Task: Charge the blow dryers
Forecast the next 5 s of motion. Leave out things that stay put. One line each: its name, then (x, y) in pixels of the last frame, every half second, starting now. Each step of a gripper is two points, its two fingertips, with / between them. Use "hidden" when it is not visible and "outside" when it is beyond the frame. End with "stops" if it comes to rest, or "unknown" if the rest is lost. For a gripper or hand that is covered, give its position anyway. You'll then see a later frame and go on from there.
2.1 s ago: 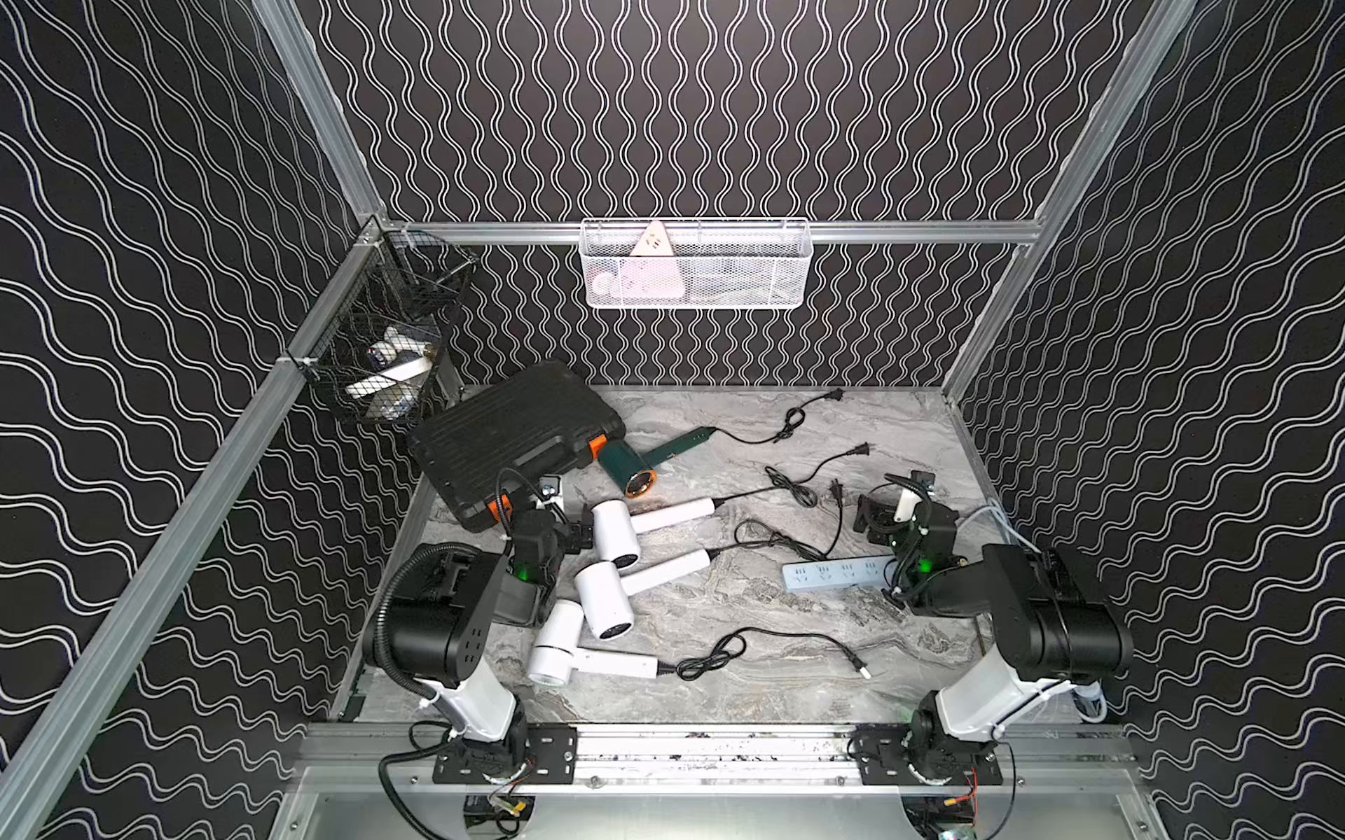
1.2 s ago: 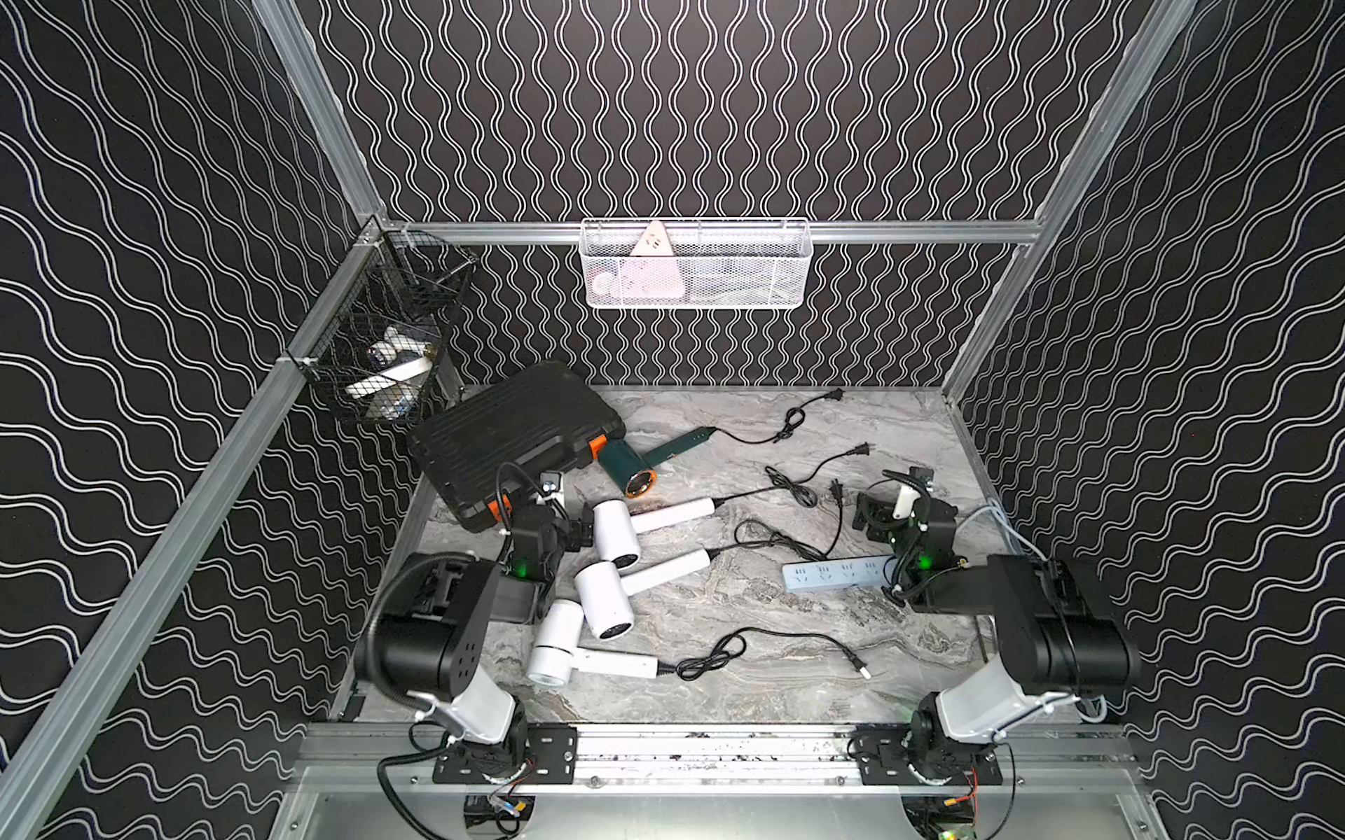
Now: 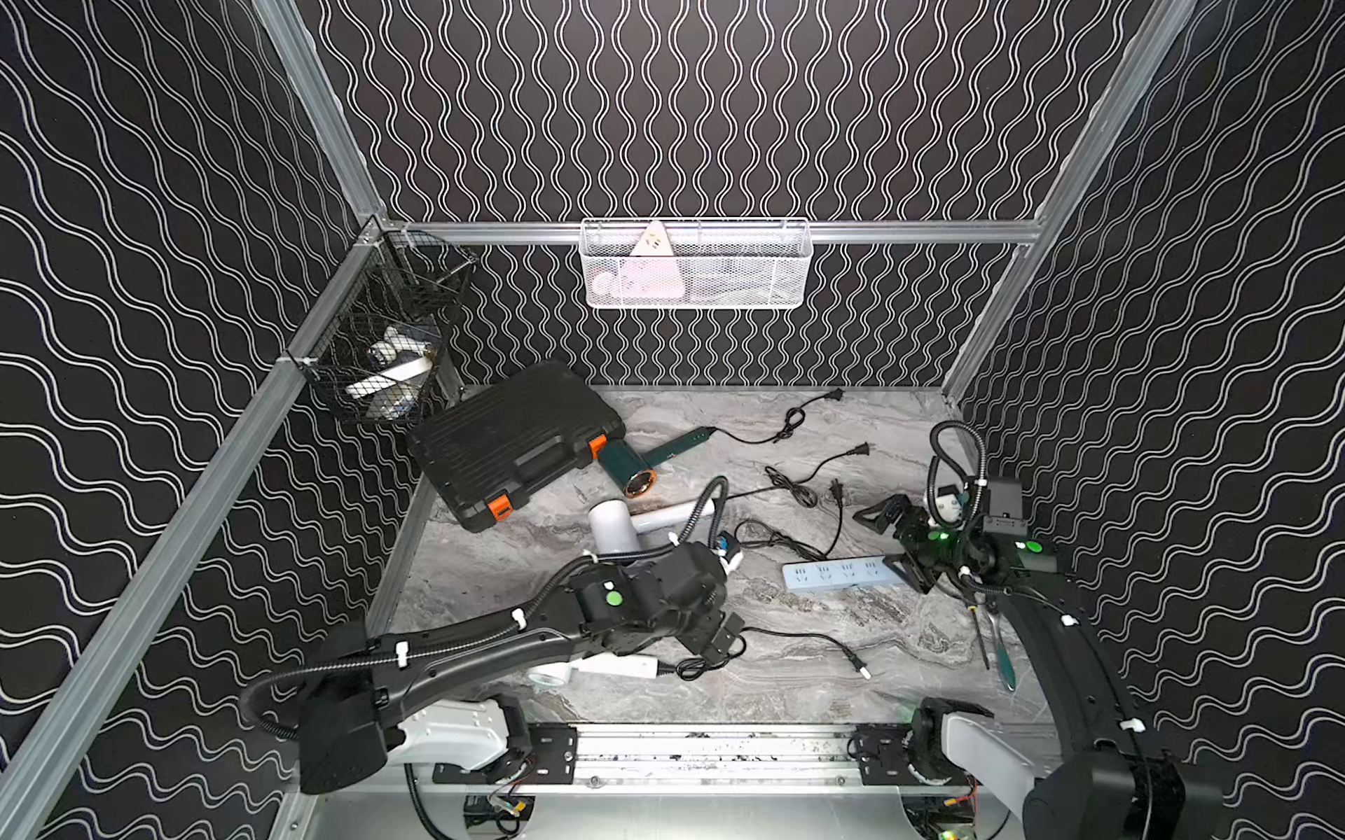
black plug: (857, 664) (857, 664) (857, 664) (857, 664) (857, 664) (857, 664) (854, 657) (848, 631) stops
robot's left gripper: (690, 587)/(737, 627) (725, 618)/(764, 669) (730, 638)/(759, 687) (746, 627)/(758, 644) (745, 634)/(756, 652) (753, 625)/(765, 643) (754, 627)/(761, 639) (752, 626)/(754, 629) (742, 605)/(744, 606) (711, 605)/(731, 638) (716, 606)/(736, 632)
robot's right gripper: (856, 516)/(884, 558) (859, 532)/(885, 576) (860, 542)/(891, 584) (860, 545)/(893, 584) (860, 545)/(893, 584) (860, 547)/(893, 585) (860, 547)/(893, 585) (860, 547)/(893, 586) (861, 549)/(893, 588) stops

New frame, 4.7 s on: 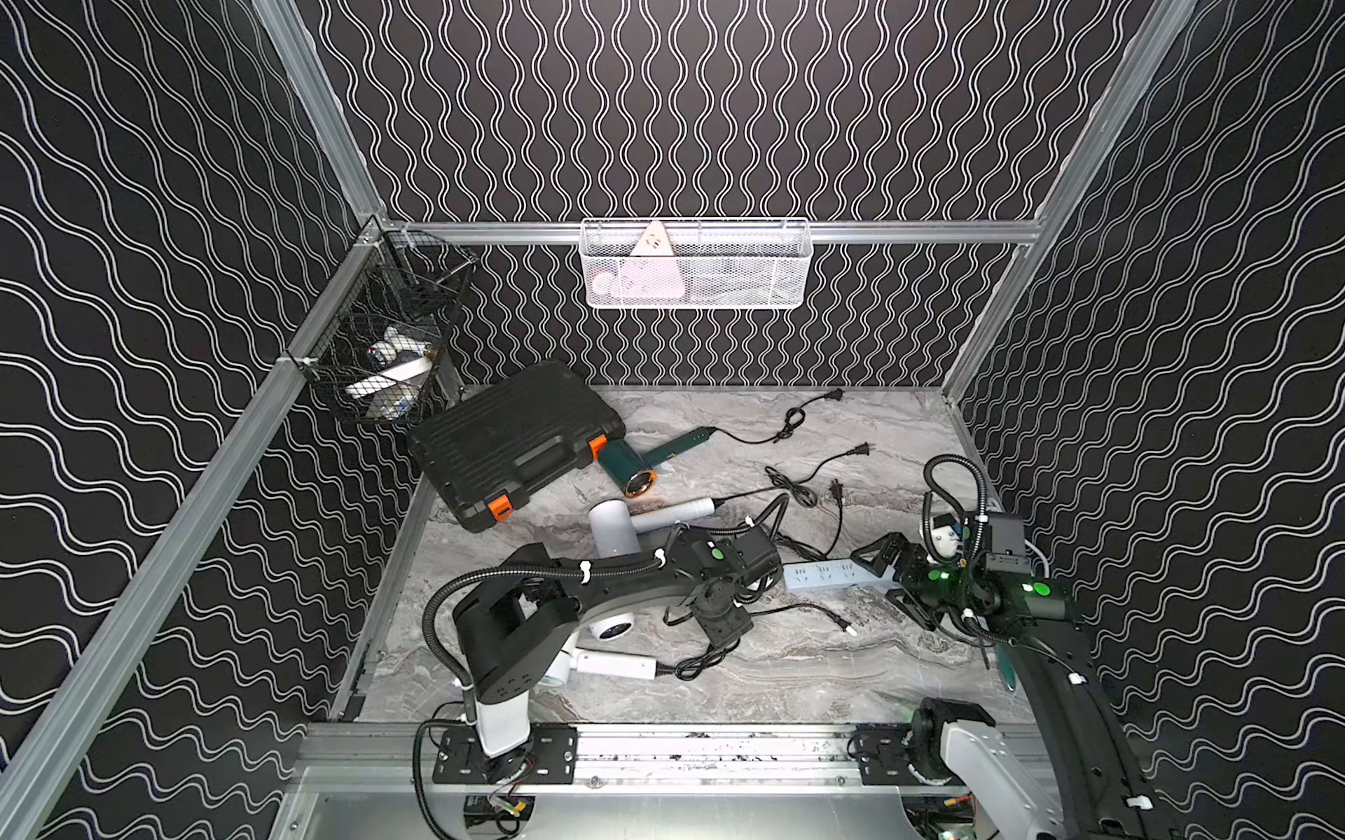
black plug: (843, 624) (843, 624) (843, 624) (839, 627) (810, 643) (774, 649) (757, 635) (751, 629) (746, 633) (741, 639) (737, 639)
robot's left gripper: (708, 605)/(730, 637) (718, 612)/(736, 634) (727, 625)/(735, 633) (728, 621)/(731, 624) (724, 598)/(726, 601) (708, 593)/(711, 596) (696, 580)/(698, 583) (690, 574)/(693, 577) stops
robot's right gripper: (853, 555)/(886, 593) (852, 555)/(885, 593) (852, 556)/(885, 593) (852, 557)/(885, 594) (848, 557)/(882, 592) (763, 603)/(809, 602) (750, 600)/(803, 595) (744, 615)/(787, 611) (742, 618)/(776, 618) stops

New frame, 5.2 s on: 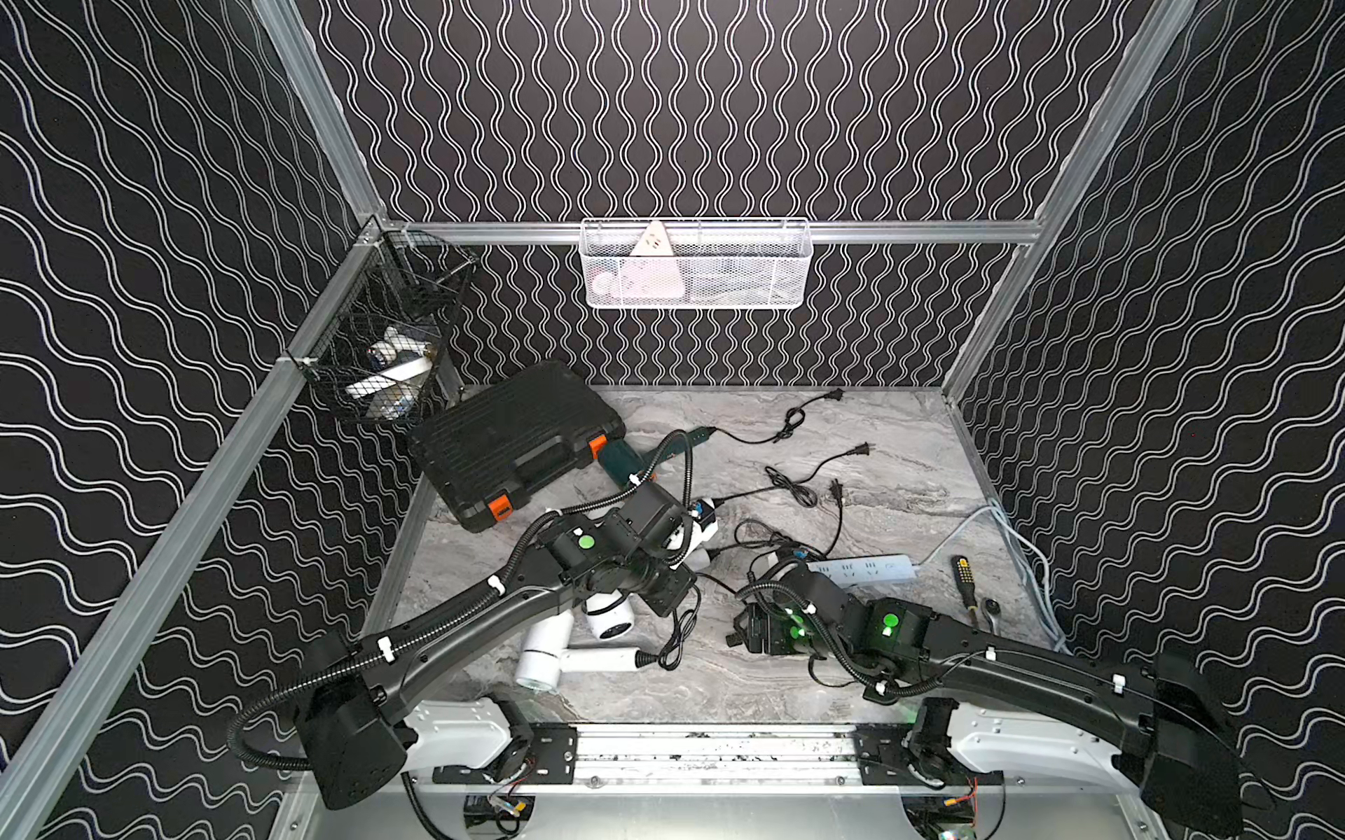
black plug: (736, 638) (738, 624) (738, 620) (740, 623) (740, 626) (746, 632) (746, 634) (746, 636) (750, 632) (769, 596) (793, 564)
robot's right gripper: (736, 623)/(776, 622) (731, 622)/(770, 621) (729, 620)/(767, 617) (731, 624)/(762, 622) (731, 626)/(755, 624) (739, 627)/(759, 626) (739, 625)/(754, 625) (742, 626)/(753, 625) (750, 624)/(755, 624) (764, 583)/(770, 583) (798, 559)/(804, 559)

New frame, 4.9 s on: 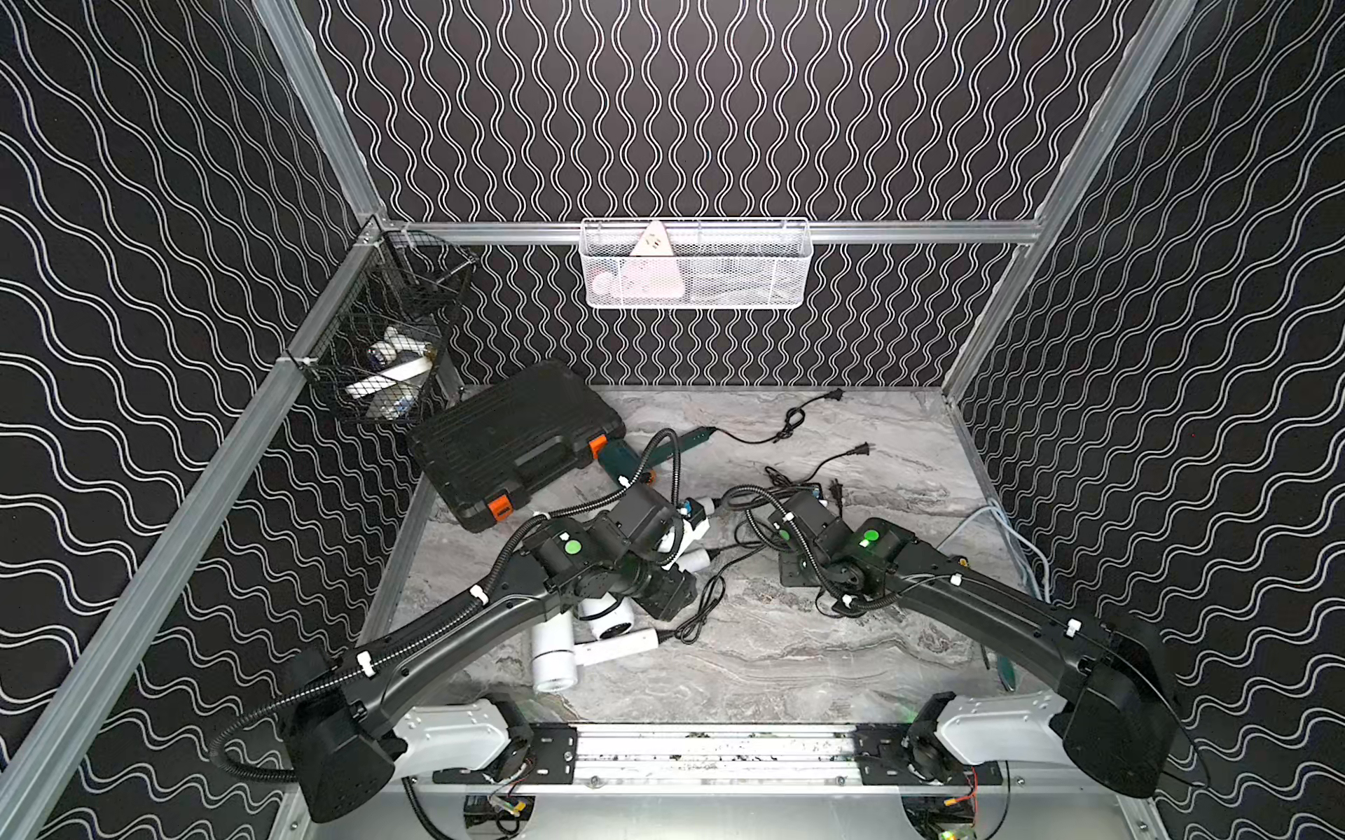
robot's left gripper: (670, 578)/(694, 598) (673, 575)/(697, 595) (686, 572)/(709, 591) (690, 564)/(714, 583) stops

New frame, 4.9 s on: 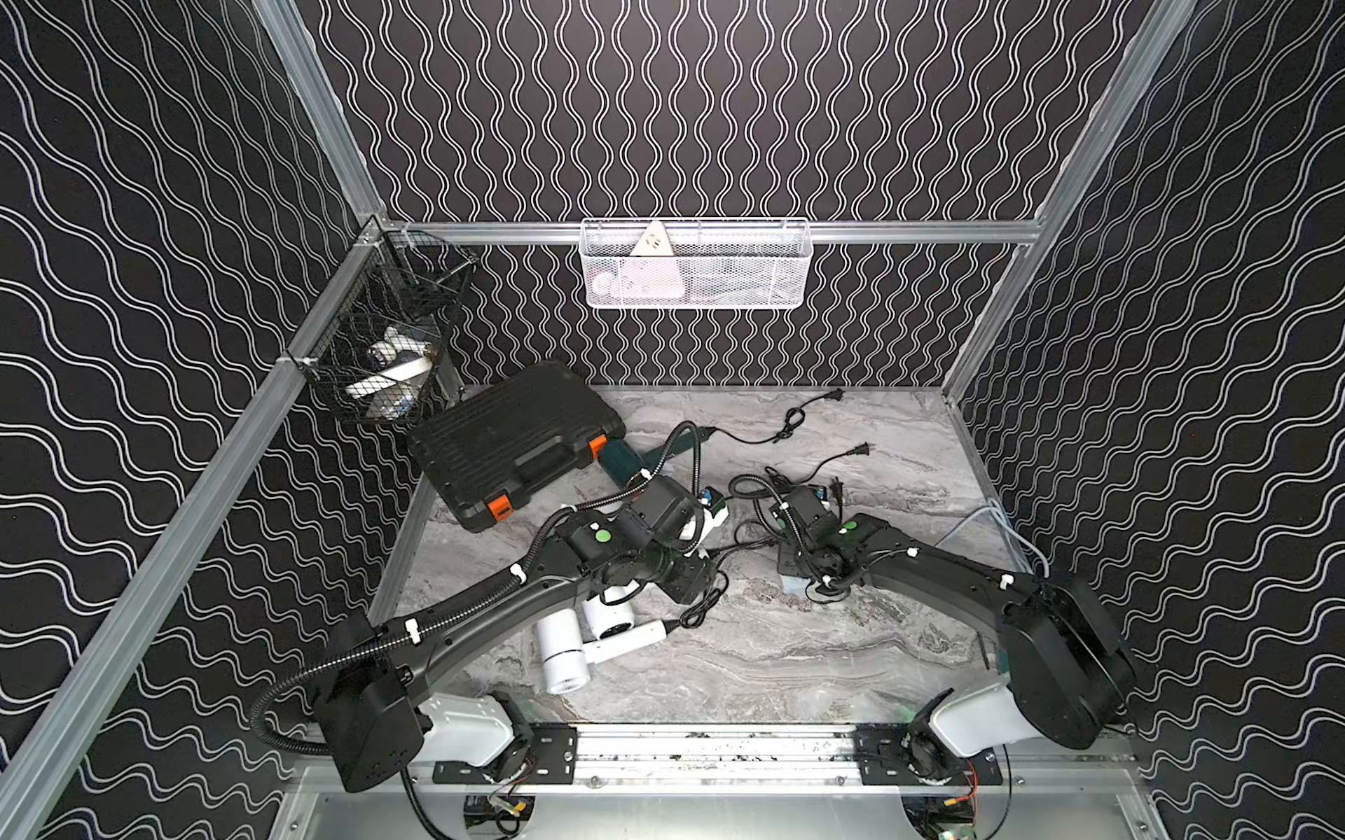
robot's left gripper: (689, 561)/(713, 581) (686, 562)/(710, 582) (685, 560)/(709, 581) (684, 561)/(708, 581) (683, 562)/(707, 583) (682, 563)/(706, 583) (680, 564)/(705, 584) (678, 566)/(702, 586) (677, 568)/(702, 588) (676, 569)/(704, 591) (704, 543)/(731, 559)
robot's right gripper: (795, 563)/(801, 564) (795, 558)/(800, 559) (797, 575)/(812, 576) (789, 567)/(813, 569) (791, 566)/(807, 567) (794, 568)/(805, 568) (795, 574)/(806, 574) (795, 572)/(806, 573) (800, 576)/(811, 576) (804, 590)/(830, 591) (809, 543)/(838, 546)

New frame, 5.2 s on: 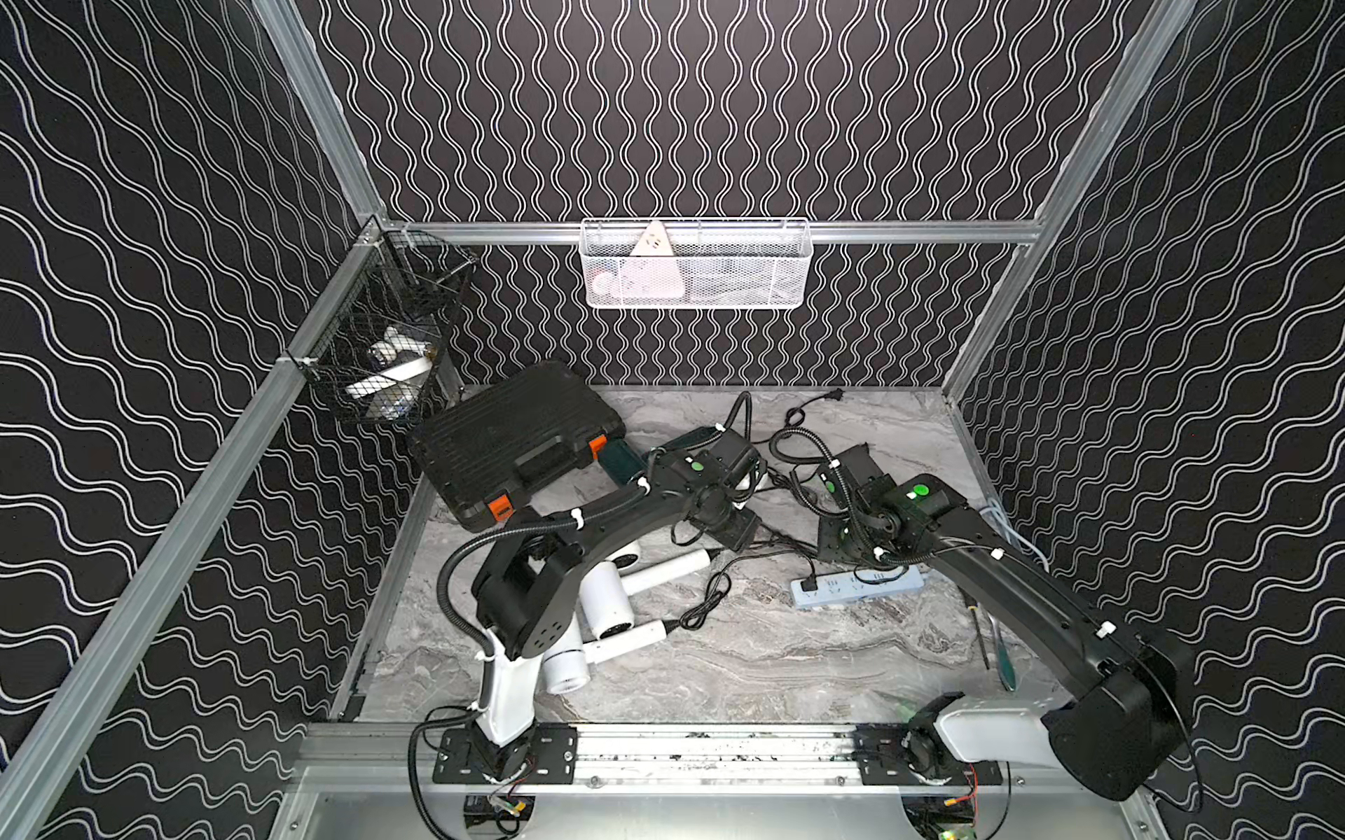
robot's left gripper: (723, 526)/(750, 542) (747, 515)/(774, 536) (769, 528)/(789, 551) (771, 540)/(775, 546) (752, 525)/(754, 527) (727, 527)/(745, 550) (765, 530)/(778, 551) (759, 542)/(772, 564) (754, 535)/(768, 561) (758, 537)/(760, 541) (783, 512)/(786, 516)
robot's right gripper: (822, 548)/(852, 552) (824, 556)/(855, 562) (836, 559)/(870, 567) (840, 564)/(874, 572) (838, 566)/(872, 574) (837, 569)/(871, 577) (838, 569)/(871, 577) (837, 569)/(871, 577) (837, 569)/(870, 577) (837, 570)/(871, 577) (842, 558)/(876, 566)

